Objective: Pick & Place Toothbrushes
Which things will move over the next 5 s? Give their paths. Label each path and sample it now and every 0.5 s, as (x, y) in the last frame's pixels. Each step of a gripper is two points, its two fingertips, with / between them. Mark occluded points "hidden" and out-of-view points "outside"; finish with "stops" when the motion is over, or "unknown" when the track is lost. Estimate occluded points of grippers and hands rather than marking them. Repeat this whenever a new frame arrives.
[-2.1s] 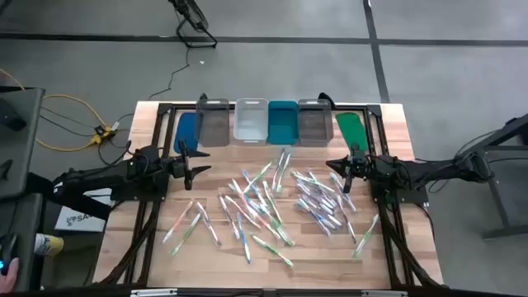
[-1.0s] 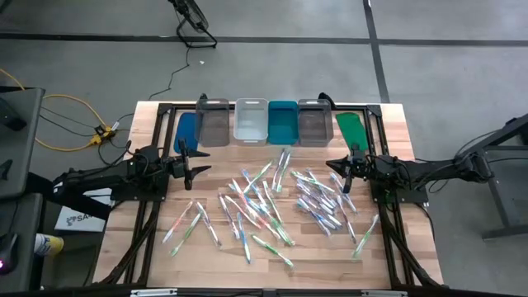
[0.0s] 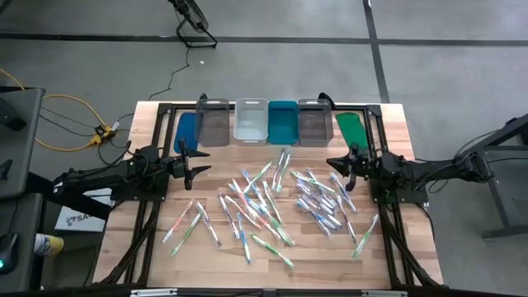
robot's right gripper: (326, 160)/(326, 160) (328, 153)/(328, 153) (329, 166)/(329, 166) (331, 204)/(331, 204) (347, 232)/(347, 232) (335, 237)/(335, 237) (336, 242)/(336, 242) (349, 243)/(349, 243) (363, 235)/(363, 235) (364, 226)/(364, 226) (369, 221)/(369, 221)

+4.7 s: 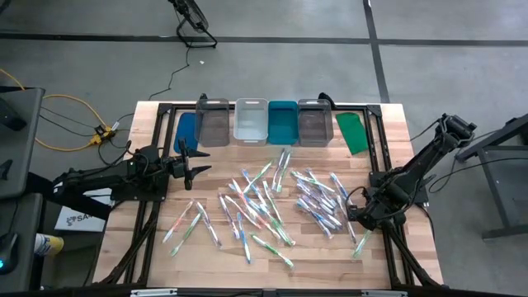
green wrapped toothbrush: (365, 236) (365, 236) (365, 236) (365, 238) (365, 238) (368, 240) (360, 224) (348, 201) (337, 168) (325, 136) (315, 110)
robot's right gripper: (367, 223)/(367, 223) (368, 220)/(370, 220) (364, 222)/(376, 223) (367, 230)/(378, 231) (366, 231)/(376, 231) (369, 231)/(372, 231) (361, 224)/(361, 224) (341, 187)/(342, 187) (325, 140)/(326, 140) (317, 105)/(318, 105) (312, 103)/(312, 103)

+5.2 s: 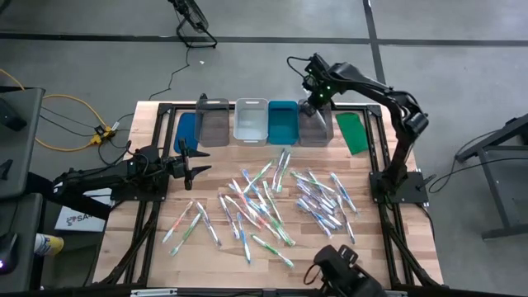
green wrapped toothbrush: (314, 111) (314, 116) (314, 122) stops
robot's right gripper: (312, 107)/(312, 107) (312, 115)/(313, 115) (312, 122)/(312, 122) (313, 124)/(317, 119) (318, 125)/(327, 118) (319, 146)/(328, 137) (325, 172)/(333, 163) (324, 186)/(332, 177) (324, 192)/(332, 183) (326, 189)/(330, 183) (326, 187)/(328, 184)

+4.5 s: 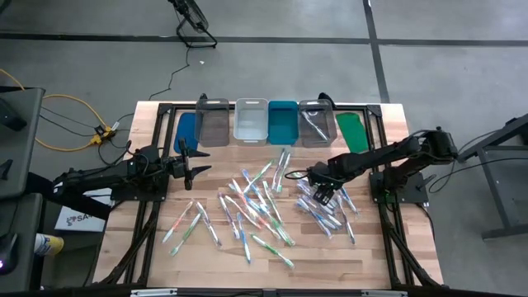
green wrapped toothbrush: (314, 182) (314, 182) (314, 182) (315, 158) (317, 133) (317, 123) (314, 123) stops
robot's right gripper: (326, 189)/(330, 183) (326, 187)/(328, 184) (324, 188)/(324, 188) (323, 166)/(323, 166) (330, 132)/(330, 132) (326, 123)/(326, 123) (321, 124)/(321, 124) (319, 130)/(319, 130) (318, 132)/(323, 129) (328, 140)/(336, 137) (334, 164)/(341, 160)

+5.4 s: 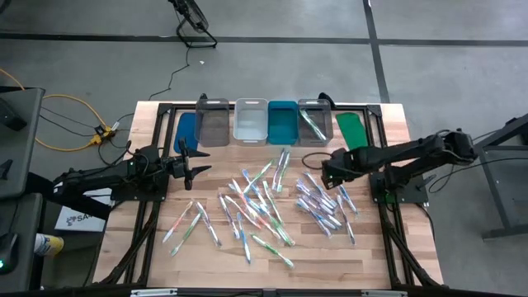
blue wrapped toothbrush: (344, 193) (344, 193) (344, 193) (343, 192) (333, 180) (313, 146) (294, 122) (284, 114) (285, 112) (287, 115) (288, 118)
robot's right gripper: (337, 177)/(344, 173) (336, 184)/(343, 181) (336, 186)/(342, 183) (339, 185)/(340, 185) (329, 170)/(329, 170) (311, 136)/(311, 136) (290, 112)/(290, 112) (281, 103)/(281, 103) (284, 105)/(284, 105) (285, 109)/(285, 109) (287, 113)/(287, 113)

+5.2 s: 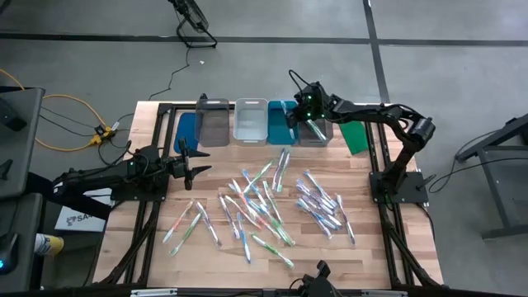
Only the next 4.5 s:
blue wrapped toothbrush: (319, 187) (319, 187) (319, 187) (319, 187) (319, 187) (319, 187) (319, 188) (319, 189) (317, 185) (307, 164)
robot's right gripper: (286, 114)/(286, 114) (282, 118)/(286, 115) (284, 120)/(288, 118) (296, 134)/(301, 131) (316, 168)/(322, 165) (314, 180)/(319, 177) (310, 183)/(315, 180) (311, 182)/(312, 181) (310, 177)/(310, 177) (298, 155)/(298, 155)

